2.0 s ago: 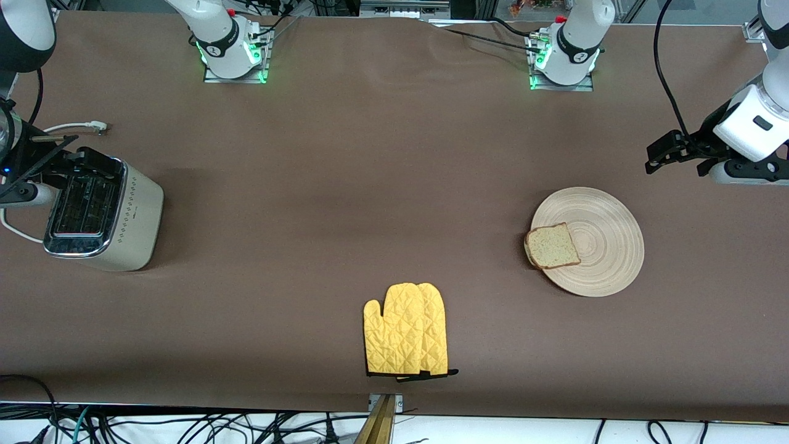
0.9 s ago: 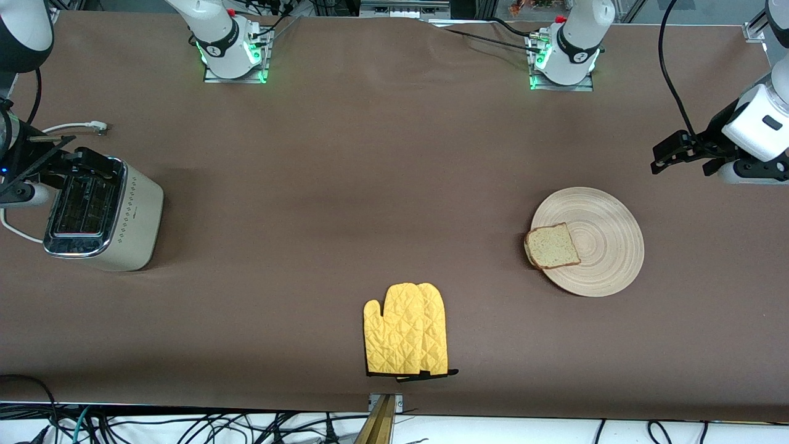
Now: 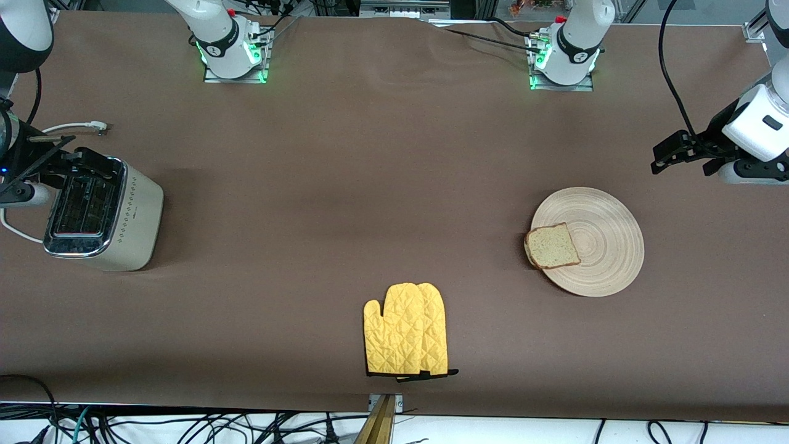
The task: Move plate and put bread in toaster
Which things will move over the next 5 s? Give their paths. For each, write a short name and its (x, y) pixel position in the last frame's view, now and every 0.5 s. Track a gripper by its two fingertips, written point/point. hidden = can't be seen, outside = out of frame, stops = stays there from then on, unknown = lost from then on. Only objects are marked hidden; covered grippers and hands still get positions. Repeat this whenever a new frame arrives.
robot's left gripper: (655, 169)/(702, 170) (655, 169)/(702, 170) (655, 169)/(702, 170) (655, 168)/(702, 169) (655, 168)/(702, 169) (655, 168)/(702, 169) (684, 182)/(722, 185) (676, 221)/(691, 226) (645, 236)/(650, 237) (624, 236)/(627, 236) (622, 234)/(622, 235)

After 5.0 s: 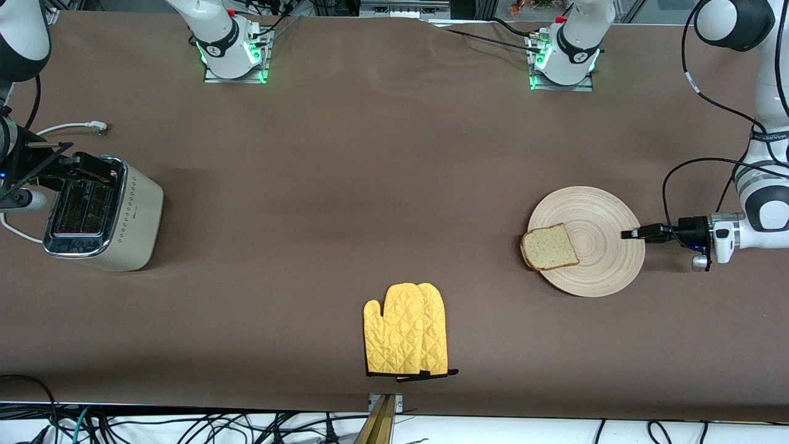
round wooden plate: (586, 241) (530, 234) (458, 227) (425, 225) stops
slice of bread: (549, 247) (492, 233) (420, 223) (388, 222) (385, 223) (385, 223) (385, 223) (385, 223) (386, 224) stops
robot's left gripper: (622, 234)/(622, 235) (587, 235)/(586, 236) (485, 230)/(486, 231) (463, 230)/(464, 231) (466, 231)/(473, 239) (526, 227)/(548, 244) (619, 204)/(661, 223) (666, 170)/(718, 180) (650, 170)/(697, 177) (658, 169)/(706, 174) (662, 169)/(712, 174)
robot's right gripper: (63, 186)/(111, 184) (63, 186)/(111, 184) (73, 192)/(119, 190) (81, 197)/(125, 196) (119, 201)/(158, 197) (214, 205)/(241, 205) (304, 217)/(329, 221) (333, 219)/(358, 223) (344, 219)/(368, 223) (360, 221)/(376, 223) (370, 221)/(373, 222)

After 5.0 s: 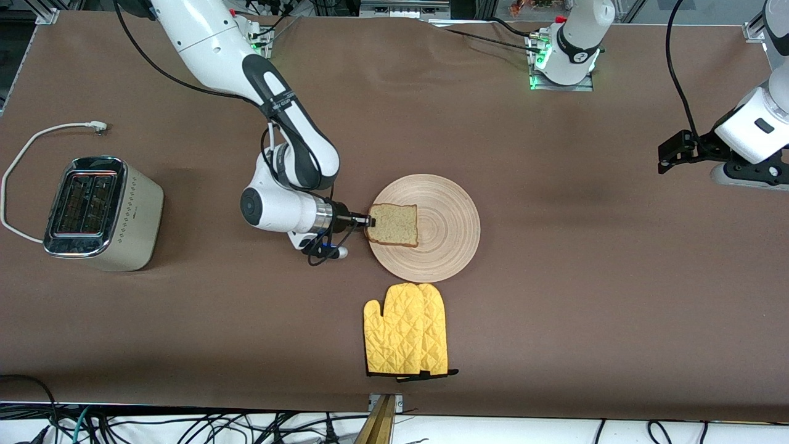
slice of bread: (392, 224) (369, 228) (323, 229) (188, 220) (72, 197) (32, 196) (29, 205) (36, 204) stops
robot's right gripper: (370, 222)/(373, 222) (372, 224)/(375, 224) (307, 232)/(310, 232) (164, 225)/(167, 225) (35, 193)/(39, 193) outside (3, 205)/(7, 205) (14, 203)/(19, 203) (25, 201)/(29, 201) (27, 195)/(31, 196) (20, 198)/(24, 198)

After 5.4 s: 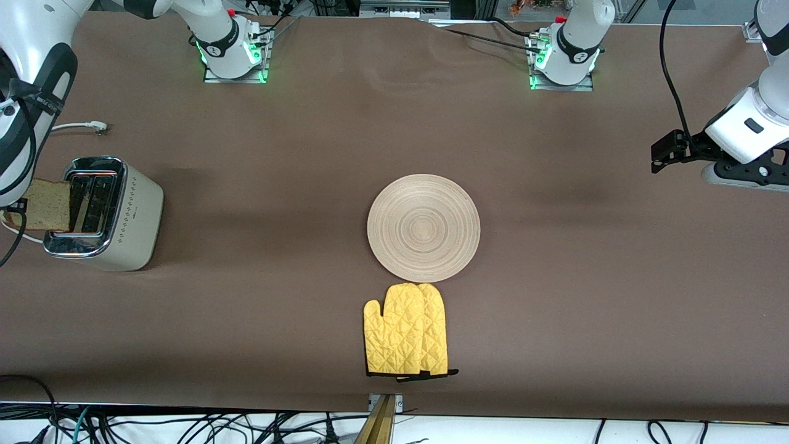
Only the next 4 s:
slice of bread: (41, 205) (51, 208) (59, 211) (66, 206) stops
robot's right gripper: (13, 201)/(17, 202) (29, 209)/(32, 209) (35, 214)/(39, 214) (30, 216)/(57, 218) (17, 215)/(65, 218) (56, 223)/(103, 220) (102, 226)/(144, 214) (75, 231)/(125, 213) (60, 198)/(111, 184)

